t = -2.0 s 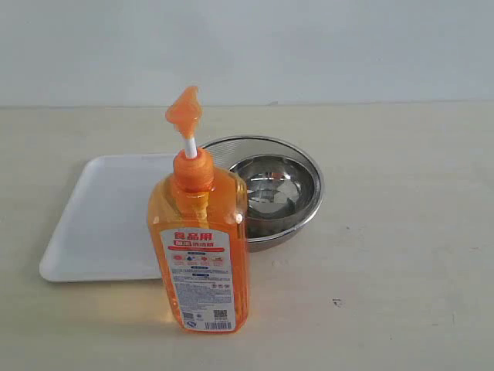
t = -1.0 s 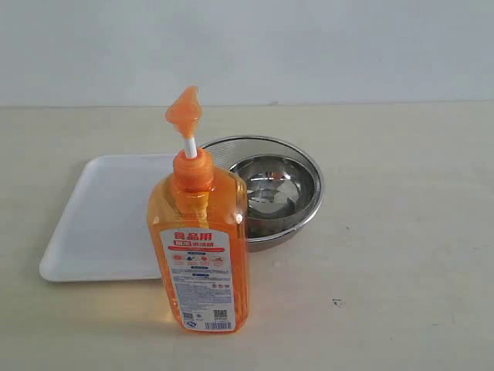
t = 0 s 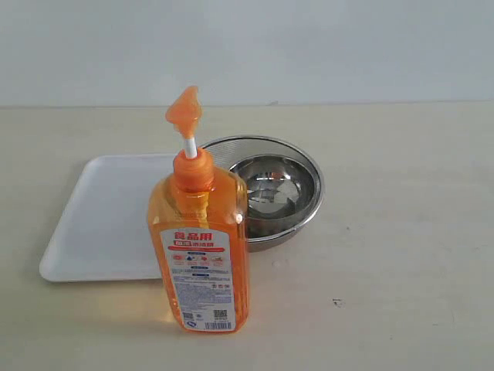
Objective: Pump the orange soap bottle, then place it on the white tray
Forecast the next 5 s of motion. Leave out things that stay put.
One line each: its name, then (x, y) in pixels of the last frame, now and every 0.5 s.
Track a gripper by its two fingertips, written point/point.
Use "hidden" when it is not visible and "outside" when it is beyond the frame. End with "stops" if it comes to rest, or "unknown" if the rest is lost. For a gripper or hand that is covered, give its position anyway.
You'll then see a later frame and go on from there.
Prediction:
robot's right gripper: outside outside outside outside outside outside outside (459, 162)/(459, 162) (418, 187)/(418, 187) (413, 180)/(413, 180) (413, 180)/(413, 180)

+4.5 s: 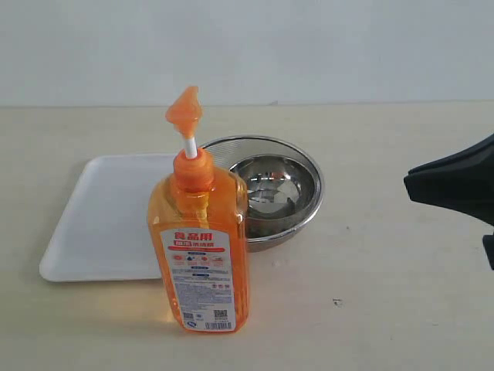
robot's left gripper: outside outside outside outside outside outside outside outside outside (56, 228)/(59, 229) (109, 240)/(111, 242)
robot's right gripper: (413, 180)/(413, 180) (413, 180)/(413, 180) (413, 179)/(413, 179) (403, 189)/(403, 188) (377, 179)/(377, 179) (343, 192)/(343, 192) (334, 177)/(334, 177) (334, 175)/(334, 175) (335, 174)/(335, 174) (312, 192)/(312, 192) (288, 175)/(288, 175)

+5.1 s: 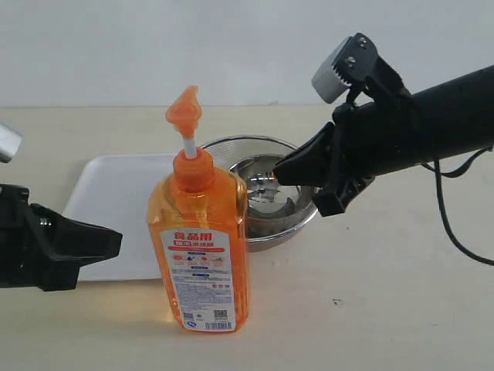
robot's left gripper: (114, 241)/(116, 243) (132, 253)/(135, 255) (138, 260)/(140, 261) (160, 266)/(162, 267) (155, 238)/(158, 239) (155, 231)/(157, 232) (152, 262)/(154, 263) (119, 249)/(122, 251) (67, 215)/(70, 217) (46, 249)/(49, 251) (34, 246)/(37, 248)
robot's right gripper: (280, 174)/(280, 174) (255, 174)/(255, 174) (235, 174)/(235, 174) (231, 177)/(231, 177) (234, 186)/(234, 186) (237, 195)/(237, 195) (271, 185)/(271, 185) (296, 183)/(296, 182) (335, 220)/(335, 220) (345, 243)/(345, 243) (324, 260)/(324, 260)

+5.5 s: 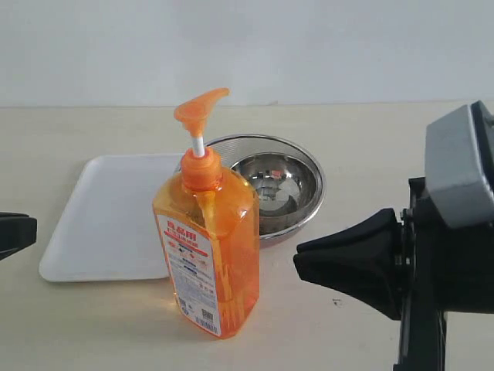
orange soap pump bottle: (208, 229) (208, 229) (208, 229) (208, 229) (208, 229) (208, 229) (206, 230) (202, 234) (199, 238) (207, 237) (224, 240)
robot's left gripper: (29, 230)/(32, 232) (27, 224)/(30, 225) (25, 219)/(28, 221) (22, 213)/(25, 214) (20, 211)/(24, 213) (20, 211)/(23, 213) (30, 193)/(33, 194) (80, 164)/(84, 165) (146, 179)/(148, 181) (178, 191)/(180, 194) (185, 202)/(188, 204)
robot's right gripper: (300, 260)/(300, 260) (304, 255)/(319, 227) (280, 283)/(307, 244) (265, 306)/(290, 257) (258, 299)/(286, 242) (250, 285)/(276, 231) (238, 280)/(263, 229) (212, 300)/(239, 239) (210, 295)/(241, 238) (202, 276)/(235, 222) (204, 277)/(237, 223)

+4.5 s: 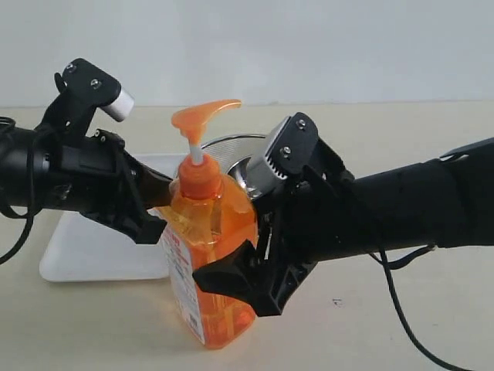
orange soap pump bottle: (207, 237) (224, 240) (235, 239) (236, 237) (235, 238) (234, 241) (254, 250) (276, 246) (306, 232) (359, 224) (387, 209)
robot's left gripper: (178, 191)/(180, 194) (185, 202)/(188, 204) (192, 215)/(194, 217) (189, 216)/(191, 218) (149, 206)/(152, 209) (87, 216)/(89, 219) (46, 220)/(48, 223) (44, 228)/(46, 231) (40, 229)/(42, 232) (39, 227)/(42, 230) (37, 209)/(40, 212)
robot's right gripper: (202, 276)/(235, 222) (204, 277)/(237, 223) (209, 267)/(241, 220) (209, 264)/(241, 218) (210, 265)/(242, 221) (211, 273)/(241, 226) (231, 283)/(261, 233) (257, 274)/(290, 228) (283, 260)/(323, 223) (332, 237)/(379, 206) (359, 220)/(410, 191)

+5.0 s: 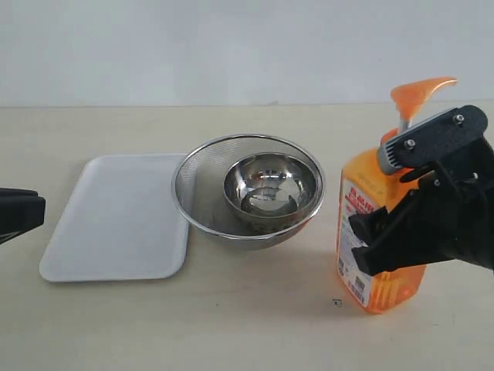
orange soap pump bottle: (387, 209) (394, 191) (395, 175) (403, 163) (399, 162) (378, 147) (370, 141) (367, 140) (361, 140) (354, 141) (350, 141)
robot's left gripper: (37, 209)/(40, 212) (36, 204)/(39, 207) (41, 202)/(44, 205) (45, 199)/(48, 202) (104, 168)/(107, 170) (113, 164)/(116, 167) (163, 124)/(165, 126) (215, 90)/(218, 92) (250, 32)/(252, 34) (283, 10)/(285, 12) (285, 19)/(288, 21)
robot's right gripper: (359, 220)/(410, 191) (361, 199)/(415, 170) (358, 188)/(410, 159) (364, 167)/(416, 145) (368, 157)/(419, 138) (342, 141)/(389, 125) (337, 137)/(384, 122) (335, 137)/(381, 122) (331, 142)/(375, 121) (320, 153)/(360, 125) (319, 156)/(358, 126)

